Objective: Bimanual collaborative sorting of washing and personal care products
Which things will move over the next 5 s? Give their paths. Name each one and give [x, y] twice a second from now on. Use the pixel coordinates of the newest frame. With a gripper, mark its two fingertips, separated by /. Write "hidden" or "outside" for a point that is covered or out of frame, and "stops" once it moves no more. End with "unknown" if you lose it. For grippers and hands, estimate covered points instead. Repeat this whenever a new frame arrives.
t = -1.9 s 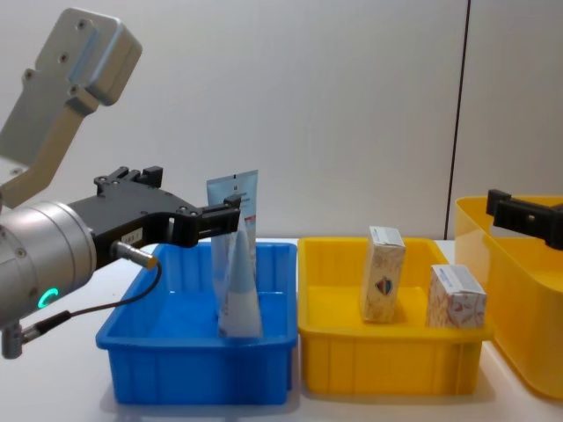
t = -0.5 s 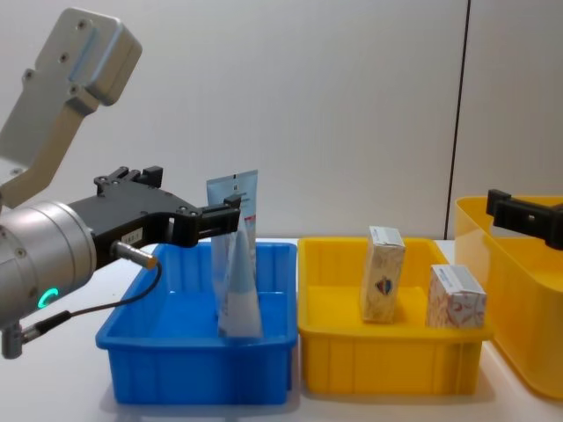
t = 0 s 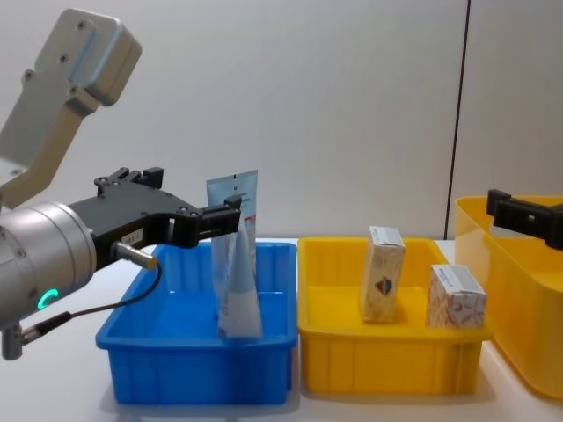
blue and white cleanser tube: [240, 288] [240, 288] [240, 288] [240, 288] [240, 288] [240, 288] [241, 288] [242, 288] [243, 288] [245, 274] [248, 249]
left gripper: [157, 176]/[236, 206] [145, 191]/[229, 214] [167, 217]/[247, 239] [188, 244]/[265, 265] [207, 266]/[281, 287] [212, 275]/[284, 295] [218, 279]/[284, 297] [224, 277]/[276, 291] [231, 275]/[268, 285] [233, 251]/[265, 259] [234, 213]/[264, 218]

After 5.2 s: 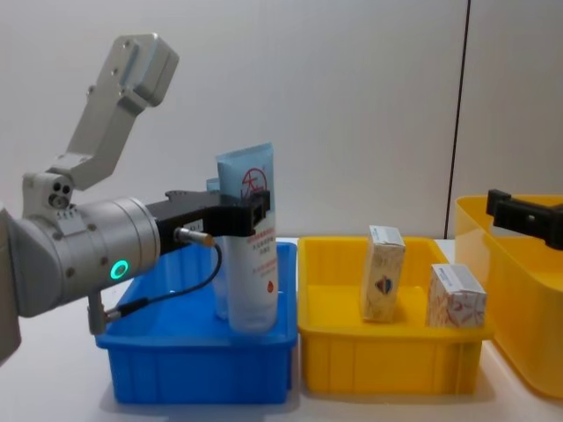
blue and white cleanser tube: [249, 239] [254, 193] [260, 146] [301, 142] [354, 180] [377, 199] [386, 206] stops
left gripper: [234, 198]/[264, 201] [240, 152]/[271, 154] [246, 106]/[277, 106] [284, 101]/[317, 100] [340, 133]/[370, 134] [366, 149]/[394, 151] [377, 156]/[405, 158] stops
right gripper: [494, 202]/[561, 183] [494, 202]/[561, 183] [494, 202]/[561, 183] [493, 202]/[561, 183] [483, 193]/[558, 180] [478, 211]/[547, 197] [479, 249]/[534, 229] [459, 251]/[514, 222] [424, 258]/[482, 223] [384, 267]/[445, 231] [349, 266]/[413, 229]

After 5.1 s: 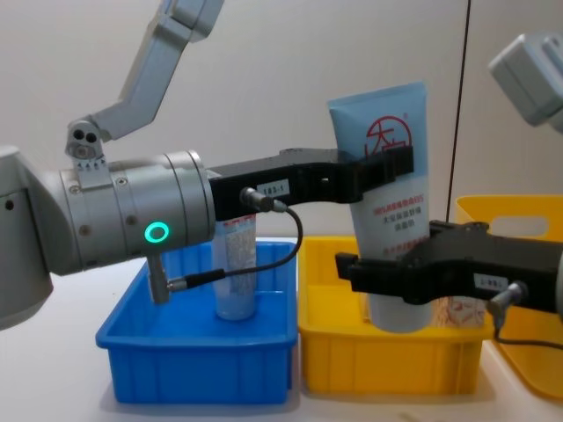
blue and white cleanser tube: [389, 207] [384, 207] [380, 211] [410, 195] [489, 148] [561, 113] hidden hidden hidden hidden hidden
left gripper: [379, 157]/[407, 159] [379, 157]/[407, 159] [373, 155]/[419, 159] [366, 151]/[434, 163] stops
right gripper: [342, 266]/[407, 229] [345, 255]/[376, 237] [348, 255]/[374, 241] [386, 236]/[411, 222] [465, 185]/[491, 175] [538, 148]/[561, 138] outside outside outside outside outside

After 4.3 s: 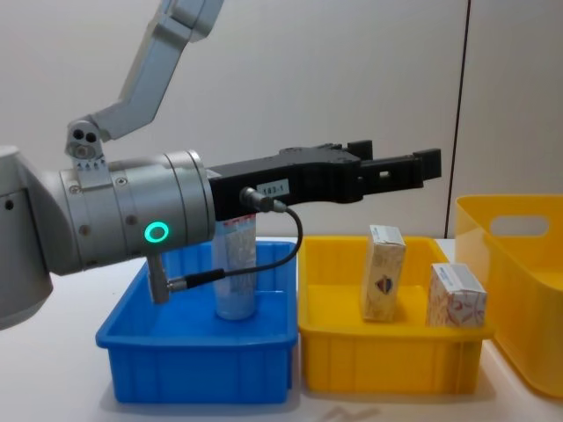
left gripper: [365, 150]/[435, 164] [365, 150]/[435, 164] [365, 150]/[435, 164] [357, 155]/[427, 169] [322, 167]/[393, 185] [267, 178]/[339, 200] [210, 181]/[284, 207] [166, 176]/[243, 206] [156, 174]/[235, 204] stops
right gripper: outside outside outside outside outside [524, 184]/[561, 167] [499, 199]/[561, 180] [494, 202]/[561, 183] [494, 204]/[561, 186] [485, 224]/[561, 213] [449, 258]/[528, 246]

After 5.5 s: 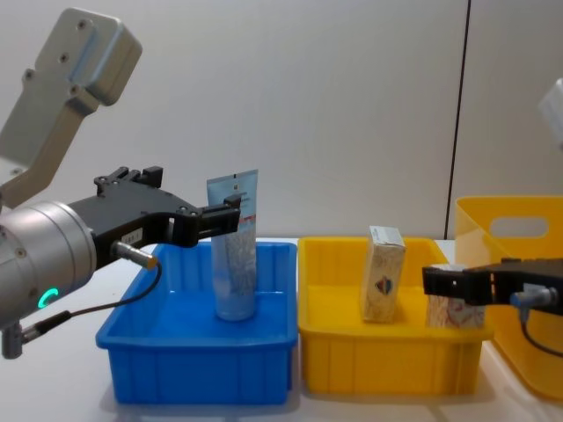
pink patterned soap box: [455, 316] [455, 316] [455, 316] [455, 316] [453, 316] [449, 316] [441, 285] [443, 201] [497, 112] hidden hidden
right gripper: [428, 280]/[508, 266] [416, 288]/[495, 275] [411, 290]/[491, 277] [409, 301]/[489, 289] [415, 307]/[482, 296] [427, 306]/[470, 298] [424, 273]/[462, 267] [431, 186]/[470, 181] [492, 93]/[528, 89] outside outside

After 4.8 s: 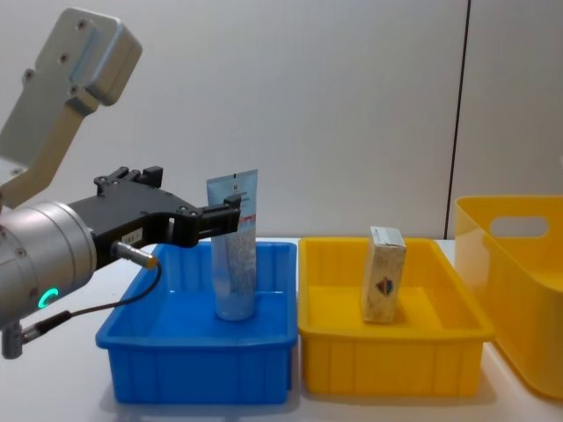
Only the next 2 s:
pink patterned soap box: hidden hidden [561, 297] [559, 286] [559, 286]

